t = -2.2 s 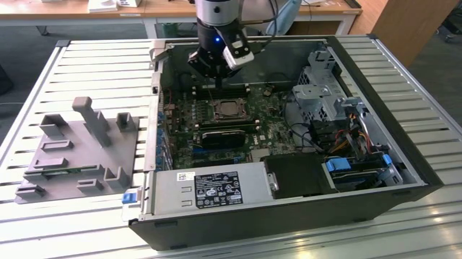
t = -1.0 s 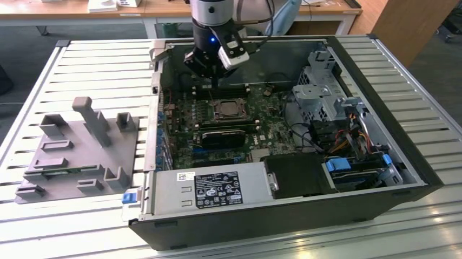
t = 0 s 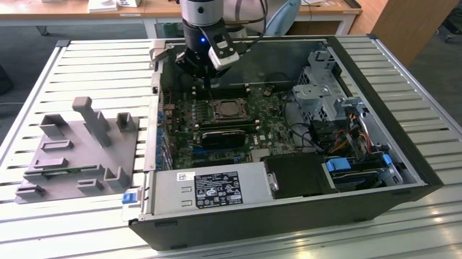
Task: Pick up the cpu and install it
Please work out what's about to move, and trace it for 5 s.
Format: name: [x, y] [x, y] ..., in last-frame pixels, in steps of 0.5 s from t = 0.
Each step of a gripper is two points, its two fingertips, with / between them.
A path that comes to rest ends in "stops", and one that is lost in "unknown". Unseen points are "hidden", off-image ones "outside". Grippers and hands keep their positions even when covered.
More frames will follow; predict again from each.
thin metal CPU socket lever: [211, 96] [211, 96] [211, 96] [211, 96] [211, 96] [212, 95] [214, 94] [222, 95] stops
gripper: [209, 96]/[209, 96] [207, 96]/[206, 96] [204, 97]/[204, 97] [203, 95]/[203, 95] [202, 94]/[202, 94] [203, 93]/[203, 93] [209, 92]/[209, 92] [218, 92]/[217, 92] stops

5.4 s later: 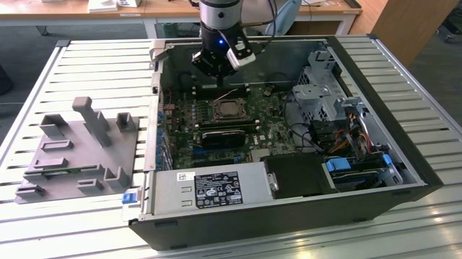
gripper: [220, 92]/[220, 92] [223, 93]/[223, 93] [223, 96]/[223, 96] [224, 96]/[224, 96] [226, 96]/[225, 96] [227, 97]/[227, 97] [229, 97]/[229, 97] [230, 97]/[230, 97] [232, 98]/[232, 98] stops

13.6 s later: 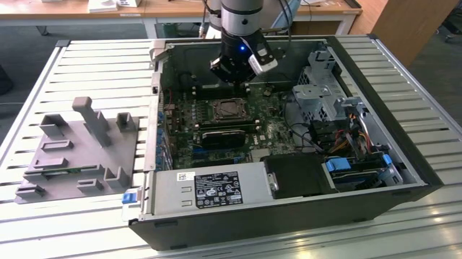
gripper: [236, 98]/[236, 98] [237, 99]/[236, 99] [237, 103]/[237, 103] [237, 104]/[237, 104] [238, 106]/[237, 106] [238, 109]/[238, 109] [239, 111]/[239, 111] [240, 115]/[239, 115] [235, 117]/[235, 117] [233, 120]/[233, 120] [229, 121]/[229, 121]

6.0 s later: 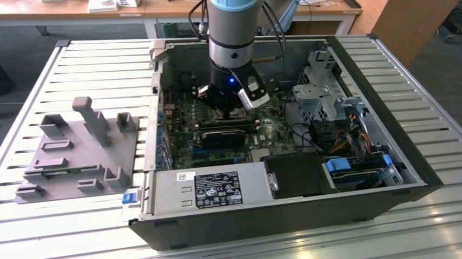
gripper: [227, 124]/[227, 124] [226, 123]/[226, 123] [224, 124]/[224, 124] [223, 125]/[222, 125] [222, 126]/[222, 126] [222, 127]/[222, 127] [220, 129]/[220, 129] [218, 128]/[218, 128] stops

